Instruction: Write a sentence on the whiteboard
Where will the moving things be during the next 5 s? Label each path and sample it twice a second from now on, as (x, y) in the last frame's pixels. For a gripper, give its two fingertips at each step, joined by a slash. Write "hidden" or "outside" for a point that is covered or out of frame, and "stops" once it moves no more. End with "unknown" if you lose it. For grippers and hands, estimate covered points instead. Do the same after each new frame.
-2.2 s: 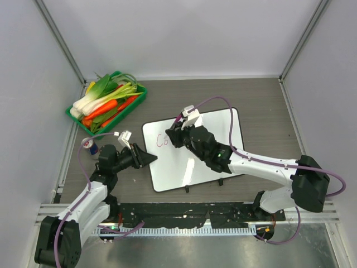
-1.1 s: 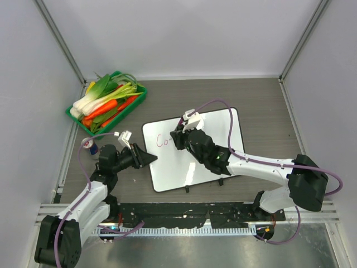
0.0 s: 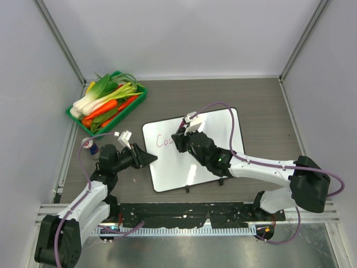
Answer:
robot's right gripper: (174, 135)/(176, 134) (176, 132)/(178, 131) (176, 132)/(178, 131) (176, 134)/(178, 133) (177, 134)/(179, 134) (177, 131)/(179, 130) (177, 131)/(178, 130) (178, 131)/(180, 131) (179, 135)/(181, 134) (180, 133)/(182, 132) (181, 130)/(182, 129)

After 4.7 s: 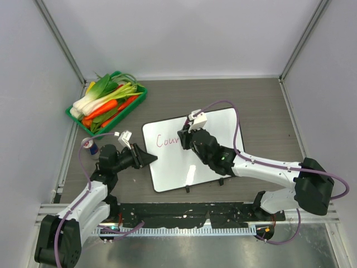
magenta marker: (184, 128) (184, 127) (186, 126) (187, 125) (188, 126) (187, 128) (188, 128) (190, 127) (190, 126) (191, 127) (192, 128)

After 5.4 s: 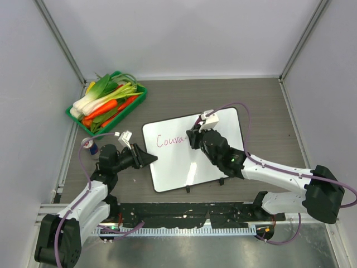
robot's right gripper: (189, 131)/(191, 131) (190, 129)/(192, 128) (188, 130)/(190, 130) (189, 132)/(191, 132) (190, 130)/(192, 130) (191, 128)/(192, 128) (192, 132)/(194, 132) (193, 137)/(195, 136) (189, 138)/(190, 138) (188, 134)/(190, 134) (196, 128)/(198, 128)

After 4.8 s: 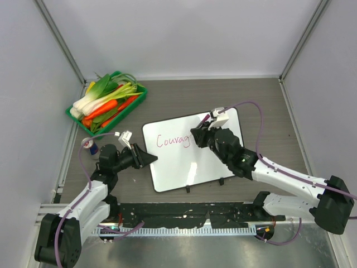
magenta marker: (200, 125) (200, 125) (200, 125) (201, 124) (202, 123) (201, 124) (200, 125) (203, 126) (207, 123) stops
robot's right gripper: (193, 129)/(195, 129) (195, 129)/(196, 128) (193, 129)/(195, 129) (197, 128)/(198, 127) (197, 127)/(199, 127) (194, 127)/(196, 127) (194, 131)/(196, 131) (197, 131)/(199, 131) (203, 124)/(204, 124) (203, 124)/(205, 124) (201, 126)/(203, 126)

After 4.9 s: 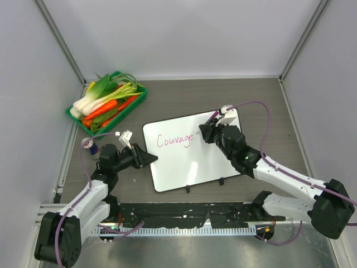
magenta marker: (208, 122) (209, 123) (211, 122) (212, 122) (211, 122) (213, 122) (214, 123) (215, 123) (215, 124) (216, 126) (215, 121)
robot's right gripper: (201, 126)/(203, 125) (202, 127)/(204, 126) (208, 125)/(209, 125) (205, 122)/(207, 122) (205, 125)/(207, 125) (206, 130)/(208, 130) (208, 130)/(210, 130) (209, 125)/(211, 125) (208, 127)/(210, 127) (211, 130)/(213, 130) (210, 124)/(212, 124)

